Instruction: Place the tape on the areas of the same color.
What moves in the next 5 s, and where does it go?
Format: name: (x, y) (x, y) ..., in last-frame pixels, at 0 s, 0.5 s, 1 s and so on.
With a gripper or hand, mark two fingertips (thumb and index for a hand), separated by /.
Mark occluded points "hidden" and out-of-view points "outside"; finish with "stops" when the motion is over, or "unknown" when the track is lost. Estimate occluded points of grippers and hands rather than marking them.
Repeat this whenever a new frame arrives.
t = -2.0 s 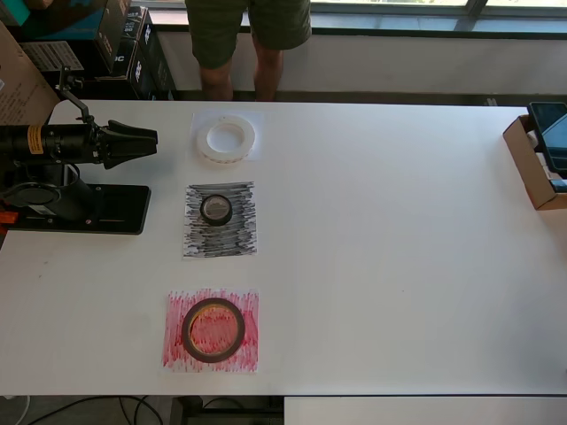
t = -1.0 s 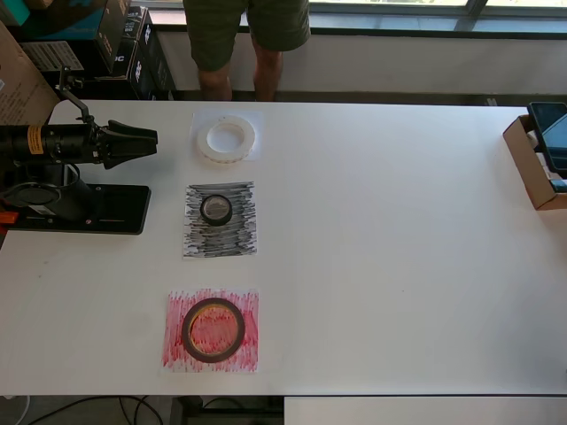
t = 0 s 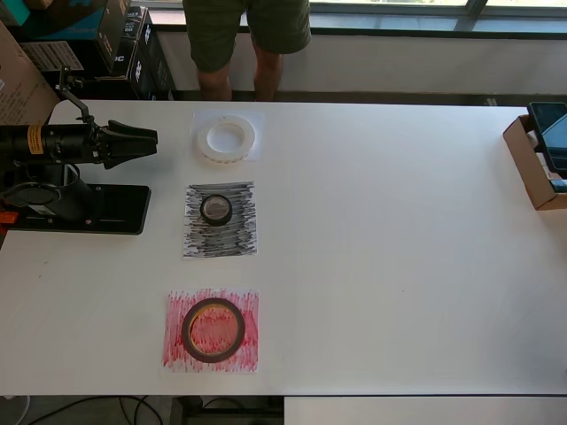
white tape roll: (226, 139) (226, 139) (226, 139) (325, 158) (343, 194) stops
small black tape roll: (216, 210) (216, 210) (216, 210) (216, 210) (203, 205) (253, 200) (303, 196) (344, 193) stops
red tape roll: (213, 330) (213, 330) (213, 330) (382, 282) (406, 271) stops
hand with black bracelet on the left: outside outside (214, 341)/(252, 346) (381, 290)/(414, 323) (211, 217)/(224, 198) (242, 213)/(263, 202) (274, 210)/(303, 205) (245, 242)/(268, 236) outside outside outside
hand with pink wristband on the right: outside outside (249, 98)/(235, 116) (319, 123)/(319, 142) (237, 194)/(214, 198) (253, 141)/(237, 146) (268, 88)/(259, 95) (284, 46)/(280, 53) (306, 39)/(301, 47) (299, 35)/(295, 42) outside

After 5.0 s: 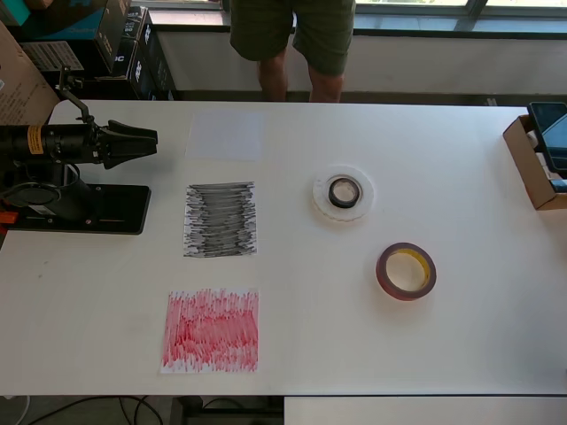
robot's right gripper: (156, 139)/(155, 143) (156, 139)/(155, 143) (156, 139)/(155, 143) (156, 135)/(155, 138) (155, 114)/(150, 116) (221, 105)/(225, 111) (263, 160)/(274, 171) (299, 160)/(311, 173) (326, 113)/(340, 129) (316, 142)/(331, 158) (326, 141)/(340, 156)

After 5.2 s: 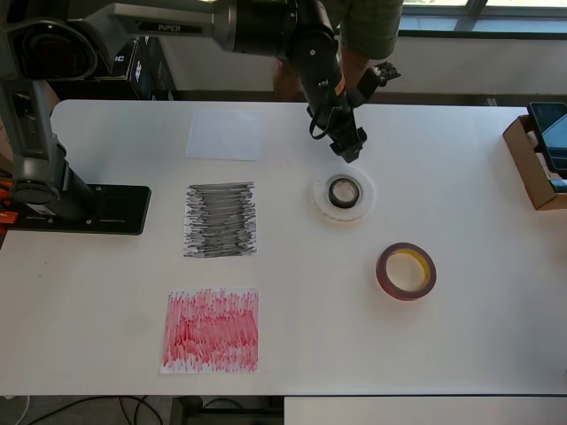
white tape roll: (343, 194) (343, 194) (343, 194) (343, 194) (343, 194) (343, 194) (344, 197) (345, 202) stops
small black tape roll: (344, 193) (344, 193) (344, 193) (344, 193) (344, 193) (344, 193) (344, 196) (345, 199) (346, 203) (314, 191) (282, 179)
robot's right gripper: (337, 136)/(350, 151) (337, 164)/(348, 181) (332, 172)/(343, 189) (330, 163)/(341, 178) (341, 166)/(353, 181) (340, 170)/(351, 186) (337, 180)/(347, 196) (337, 188)/(340, 193) (343, 190)/(344, 193) (332, 141)/(334, 144) (284, 127)/(288, 129)

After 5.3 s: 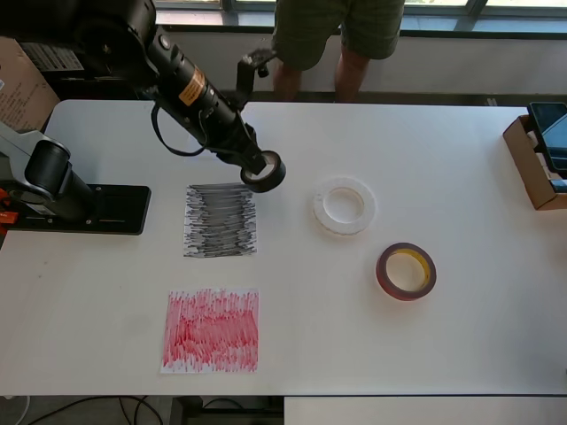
small black tape roll: (263, 172) (226, 213) (210, 223) stops
robot's right gripper: (257, 157)/(260, 159) (216, 206)/(219, 208) (203, 212)/(205, 215) (202, 205)/(212, 215) (214, 177)/(226, 187) (260, 147)/(269, 162) (341, 177)/(350, 195) (399, 197)/(415, 215) (401, 211)/(411, 231) (387, 208)/(396, 227) (416, 205)/(431, 222)

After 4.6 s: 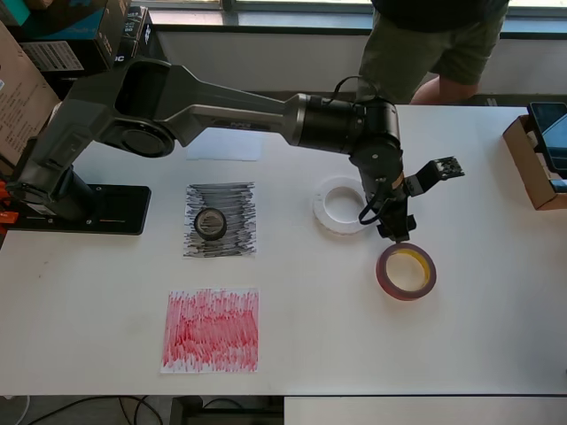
red tape roll: (406, 271) (406, 271) (406, 271) (406, 271) (406, 271) (406, 271) (406, 271) (403, 273) (392, 271) (377, 266) (389, 224)
robot's right gripper: (388, 209)/(397, 228) (422, 203)/(438, 220) (409, 231)/(427, 246) (389, 249)/(404, 266) (379, 247)/(393, 263) (376, 247)/(390, 264) (397, 248)/(413, 265) (380, 253)/(394, 269) (351, 238)/(365, 254) (354, 246)/(361, 255) (370, 233)/(373, 237)

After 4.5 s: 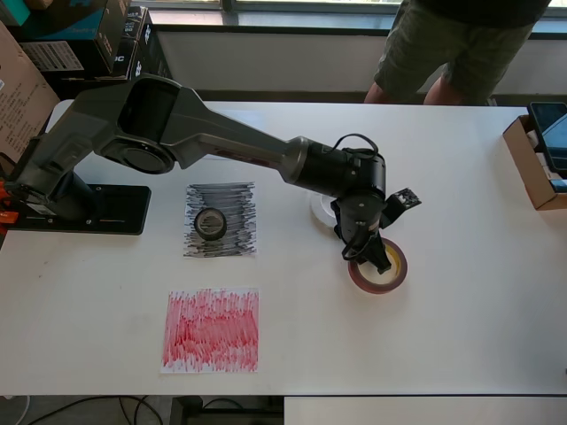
red tape roll: (377, 266) (389, 224) (375, 199) (247, 264) (164, 332) (181, 340) (203, 340) (214, 338) (210, 333) (212, 336) (213, 339)
hand with pink wristband on the right: outside outside (457, 15)/(446, 20) (431, 4)/(423, 8) (405, 22)/(397, 25) (369, 62)/(360, 67) (367, 61)/(358, 67) (369, 61)/(361, 66) (377, 61)/(369, 66) (350, 91)/(342, 96) (282, 165)/(273, 169)
robot's right gripper: (354, 246)/(361, 255) (370, 233)/(373, 237) (368, 160)/(372, 163) (214, 240)/(217, 246) (158, 302)/(159, 308) (184, 306)/(185, 312) (215, 304)/(216, 310) (209, 304)/(210, 309) (210, 301)/(211, 308) (209, 301)/(211, 309) (209, 301)/(212, 317)

